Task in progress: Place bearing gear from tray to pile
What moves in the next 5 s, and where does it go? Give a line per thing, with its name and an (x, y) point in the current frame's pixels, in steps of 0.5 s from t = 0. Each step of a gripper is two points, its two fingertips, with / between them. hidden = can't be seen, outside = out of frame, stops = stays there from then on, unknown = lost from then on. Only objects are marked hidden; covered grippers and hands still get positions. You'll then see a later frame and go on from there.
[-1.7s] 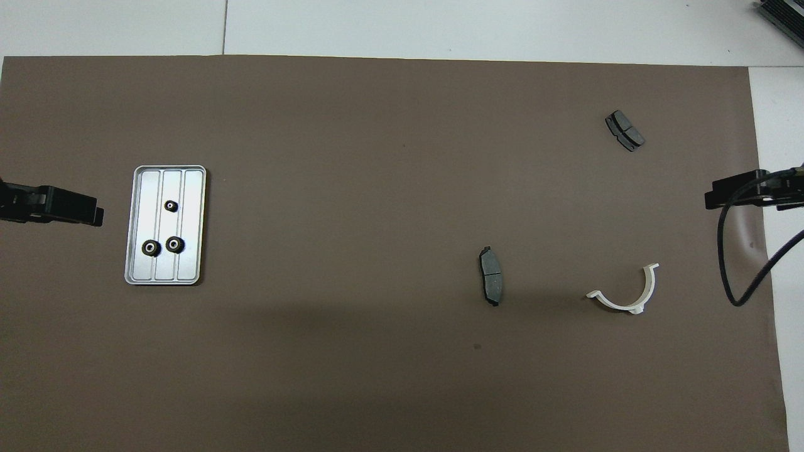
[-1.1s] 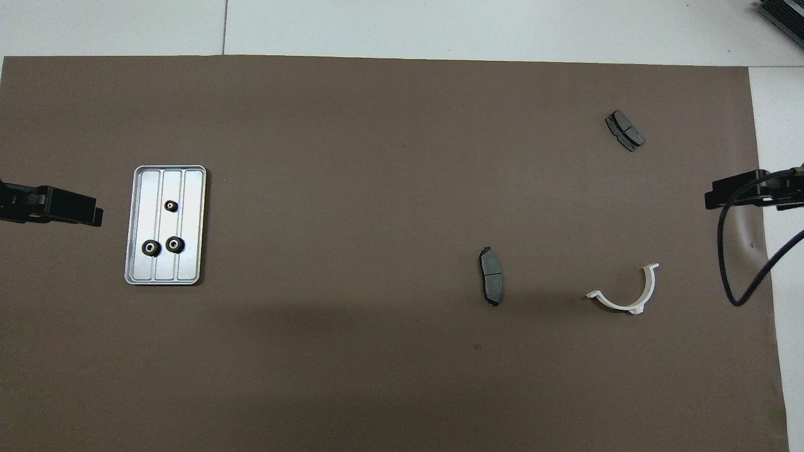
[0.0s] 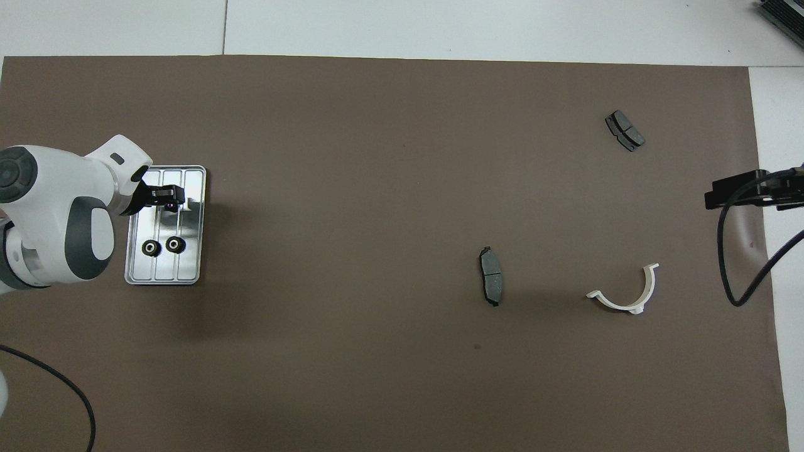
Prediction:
small black bearing gear: (171, 205) (171, 205) (169, 200) (166, 195) (306, 193) hidden (386, 202) stops
robot's left gripper: (177, 196)/(147, 199) (176, 199)/(156, 201) (172, 198)/(161, 199) (184, 184)/(172, 187) (315, 183)/(305, 190) (378, 187)/(372, 196) (385, 177)/(364, 204) (290, 160)/(254, 195) (165, 189)/(125, 224) (162, 217)/(140, 255) (177, 224)/(161, 253)

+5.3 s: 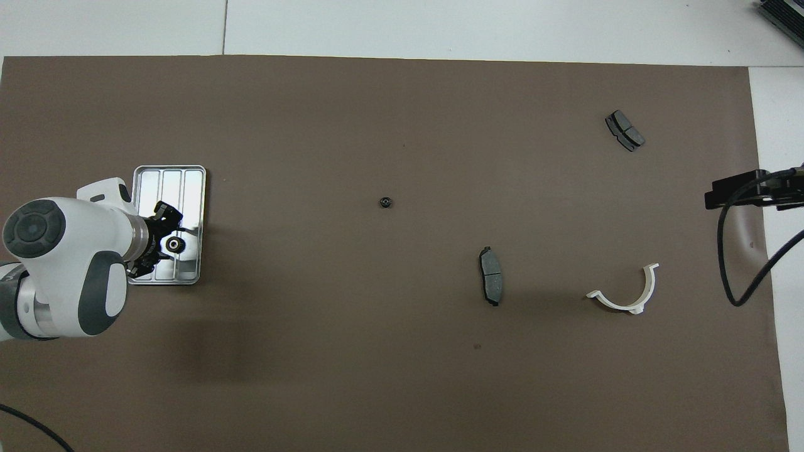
large black bearing gear: (175, 245) (176, 244) (171, 217) (220, 198) hidden hidden (393, 237) (393, 237) (393, 237) (393, 237) hidden
robot's left gripper: (177, 226)/(163, 251) (175, 233)/(167, 247) (177, 201)/(165, 215) (297, 188)/(284, 201) (387, 220)/(377, 232) (392, 215)/(373, 243) (267, 177)/(238, 219) (147, 199)/(110, 234) (147, 221)/(123, 250) (156, 233)/(138, 256) (150, 235)/(139, 248)
robot's right gripper: (776, 205)/(711, 203) (776, 205)/(711, 203) (776, 205)/(711, 203) (776, 205)/(711, 203) (776, 205)/(711, 203) (776, 205)/(711, 203) (776, 205)/(711, 203) (753, 209)/(688, 210) (660, 188)/(596, 195) (501, 180)/(447, 182) (421, 200)/(376, 195)

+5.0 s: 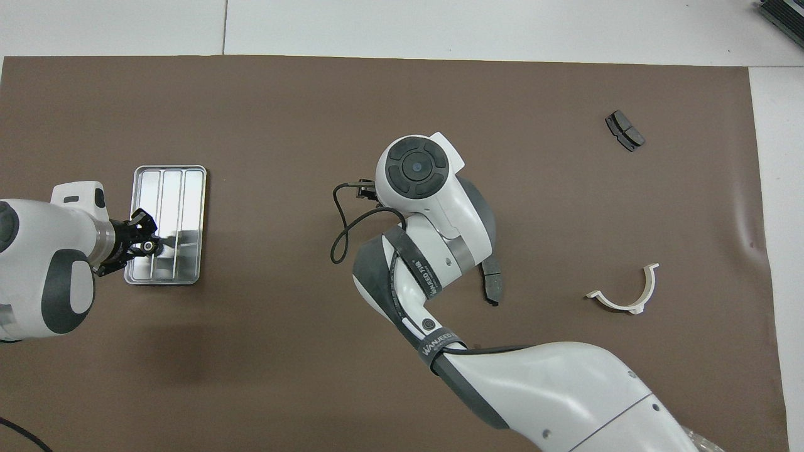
large black bearing gear: (151, 247) (125, 220) (160, 186) (192, 172) (237, 158) (281, 173) hidden (388, 237) stops
robot's left gripper: (150, 235)/(139, 248) (118, 193)/(104, 207) (165, 176)/(149, 189) (222, 148)/(208, 162) (241, 145)/(228, 159) (309, 175)/(296, 188) (388, 220)/(376, 232) (391, 223)/(379, 237) (348, 176)/(317, 214) (253, 177)/(203, 198) (174, 192)/(115, 191)
robot's right gripper: (421, 201)/(376, 195) (411, 222)/(373, 216) (414, 235)/(384, 230) (406, 242)/(384, 238) (403, 241)/(387, 238) (512, 178)/(495, 178) (593, 177)/(577, 178) (608, 178)/(572, 178) (516, 183)/(472, 184) (428, 211)/(388, 208) (406, 237)/(374, 234)

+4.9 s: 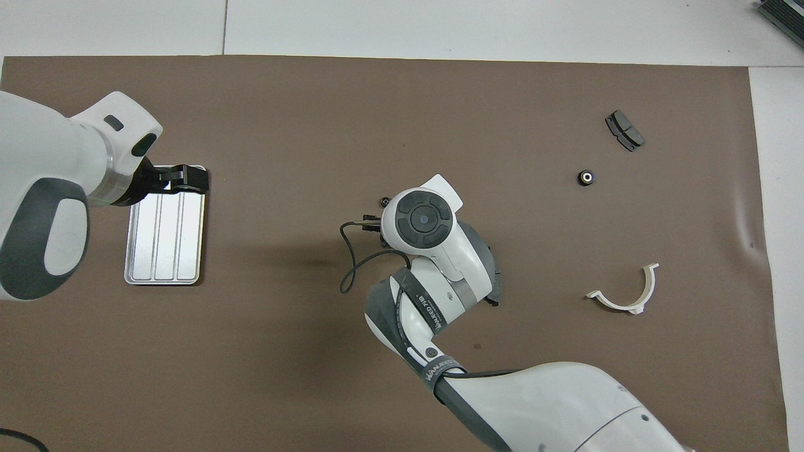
large black bearing gear: (388, 237) hidden hidden hidden hidden hidden (618, 168) hidden (618, 168) stops
robot's left gripper: (191, 188)/(134, 190) (122, 192)/(57, 189) (123, 203)/(58, 200) (105, 217)/(38, 209) (95, 211)/(25, 203) (92, 213)/(23, 205) (89, 214)/(19, 207) stops
robot's right gripper: (412, 231)/(380, 228) (403, 245)/(375, 243) (398, 245)/(384, 244) (435, 210)/(423, 208) (558, 168)/(545, 167) (598, 166)/(585, 166) (631, 172)/(615, 171) (590, 167)/(549, 167) (445, 196)/(404, 200) (403, 200)/(367, 205) (398, 198)/(371, 202)

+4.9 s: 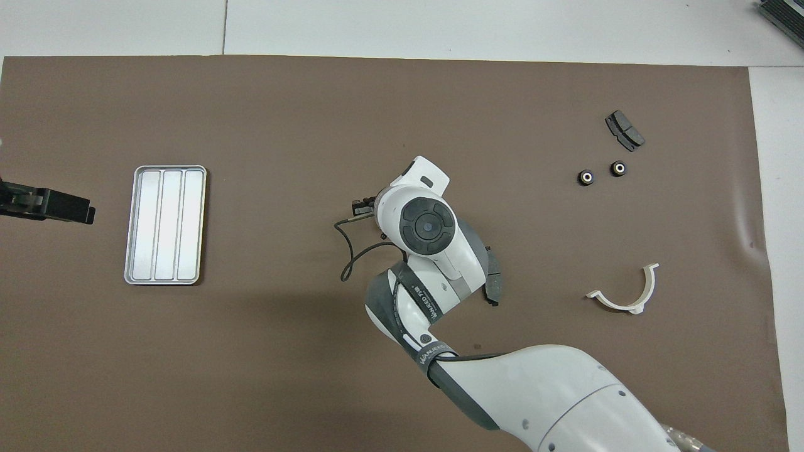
robot's right gripper: (399, 198)/(370, 202) (394, 201)/(376, 204) (392, 200)/(381, 202) (467, 156)/(457, 157) (561, 130)/(550, 132) (594, 121)/(581, 122) (623, 114)/(584, 118) (683, 127)/(625, 132) (725, 180)/(655, 182) (748, 187)/(677, 188) (760, 188)/(689, 187)

